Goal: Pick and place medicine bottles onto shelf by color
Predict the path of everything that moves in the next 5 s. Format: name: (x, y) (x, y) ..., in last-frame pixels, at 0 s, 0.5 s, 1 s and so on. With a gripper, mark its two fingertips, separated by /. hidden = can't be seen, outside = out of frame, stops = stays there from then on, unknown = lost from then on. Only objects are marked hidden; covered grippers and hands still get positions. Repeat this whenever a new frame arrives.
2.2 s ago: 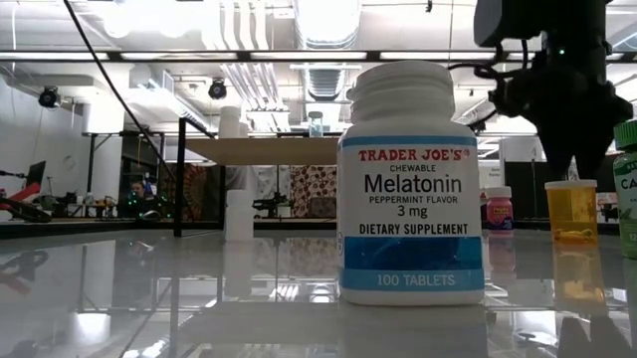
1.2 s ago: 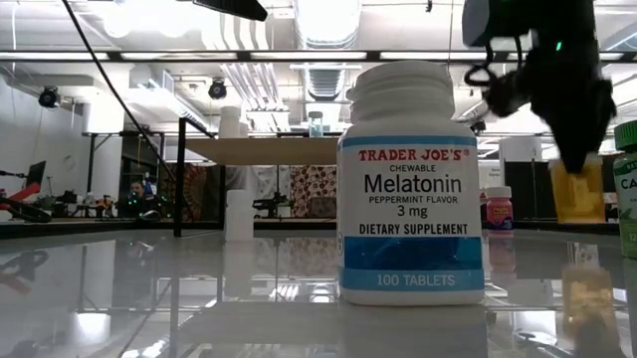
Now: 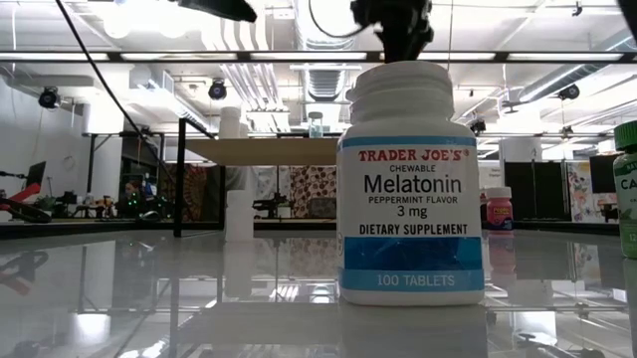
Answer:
robot's left gripper: (240, 17)/(253, 17) (223, 22)/(236, 20) (223, 21)/(236, 20) (223, 21)/(236, 20) (223, 21)/(236, 20) (223, 21)/(236, 20) (223, 21)/(236, 20) (223, 21)/(236, 20) (224, 21)/(236, 20) (239, 15)/(247, 5) (261, 76)/(267, 64)
robot's right gripper: (389, 92)/(395, 92) (384, 118)/(391, 120) (378, 118)/(387, 121) (376, 94)/(384, 99) (384, 115)/(384, 115) (388, 121)/(388, 121) (387, 118)/(387, 118) (384, 127)/(384, 126) (382, 124)/(382, 123) (390, 69)/(390, 69) (401, 47)/(401, 47)

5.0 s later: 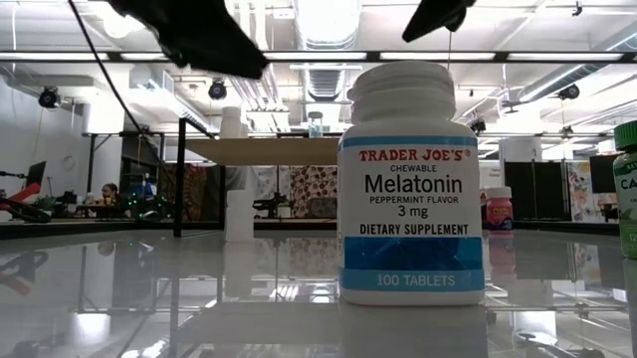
small white bottle: (239, 216) (239, 216) (244, 210) (271, 183) (299, 156) (302, 127) (287, 113) (275, 120) (270, 124) (235, 143) (171, 176)
robot's left gripper: (261, 76)/(267, 64) (257, 163)/(271, 165) (237, 189)/(251, 196) (239, 195)/(248, 198) (265, 177)/(273, 176) (303, 79)/(311, 77) (273, 107)/(282, 107) (273, 107)/(282, 107) (270, 109)/(283, 109) (273, 111)/(286, 112) (275, 37)/(285, 29)
robot's right gripper: (401, 47)/(401, 47) (417, 60)/(417, 60) (421, 66)/(421, 66) stops

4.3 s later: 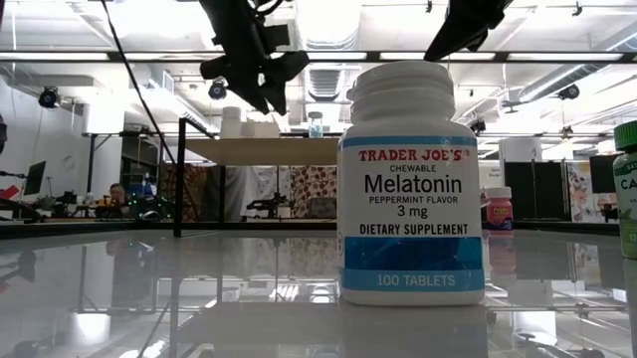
small white bottle: (261, 130) (197, 163) (133, 196) (69, 229) (78, 230) (112, 228) (134, 227) (140, 226) (148, 226) (176, 192) (230, 104)
robot's left gripper: (270, 114)/(283, 115) (282, 74)/(294, 71) (249, 67)/(257, 58) (113, 153)/(122, 148) (33, 221)/(45, 229) (40, 238)/(54, 243) (140, 178)/(150, 176) (133, 202)/(150, 203) (140, 225)/(155, 232) (157, 230)/(165, 233) (245, 98)/(252, 87)
robot's right gripper: (422, 66)/(422, 67) (422, 67)/(422, 67) (421, 62)/(421, 69) (426, 70)/(426, 80) (428, 74)/(427, 84) (427, 73)/(426, 84) (427, 73)/(426, 83) (428, 74)/(427, 84) (428, 75)/(427, 84) (427, 74)/(425, 83) (413, 30)/(406, 44)

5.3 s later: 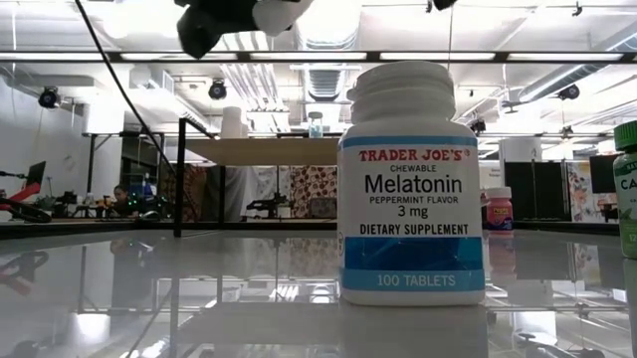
small white bottle: (282, 10) hidden hidden hidden (367, 0) hidden hidden hidden hidden (377, 0) (371, 0)
robot's left gripper: (291, 15)/outside outside outside outside outside outside outside outside outside outside outside
robot's right gripper: outside outside outside outside outside (364, 9)/outside outside outside outside (369, 5)/outside (364, 5)/outside

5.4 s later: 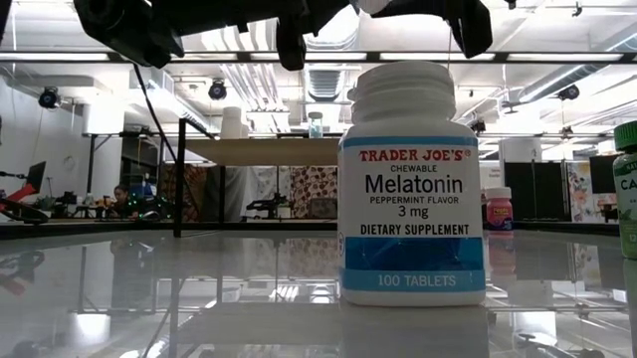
small white bottle: (372, 0) (352, 15) (295, 82) (287, 115) (286, 119) stops
robot's left gripper: outside outside (296, 80)/(309, 76) (282, 108)/(296, 106) (282, 115)/(296, 113) (278, 112)/(299, 110) (270, 45)/(290, 37) outside outside outside outside
robot's right gripper: (367, 15)/outside (381, 5)/outside (389, 4)/outside (388, 4)/outside (388, 3)/outside (387, 2)/outside outside outside/(337, 1) (291, 71)/(291, 71) (278, 97)/(278, 97) (282, 108)/(282, 108)

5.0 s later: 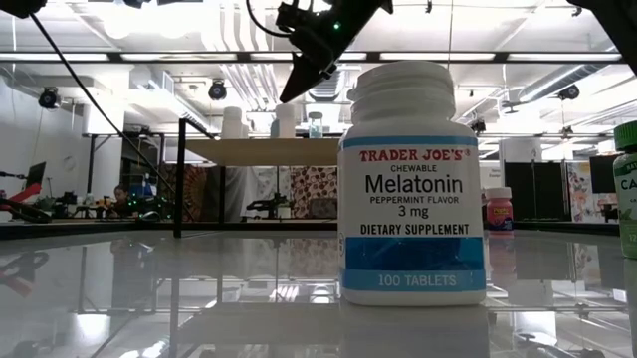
robot's right gripper: (282, 108)/(282, 108) (278, 105)/(278, 105) (279, 107)/(279, 107) (277, 117)/(277, 117) (275, 69)/(275, 69) (315, 43)/(315, 43) (363, 27)/(363, 27) (422, 27)/(422, 27) (505, 5)/(491, 13) (489, 106)/(417, 129) (426, 16)/(355, 80)

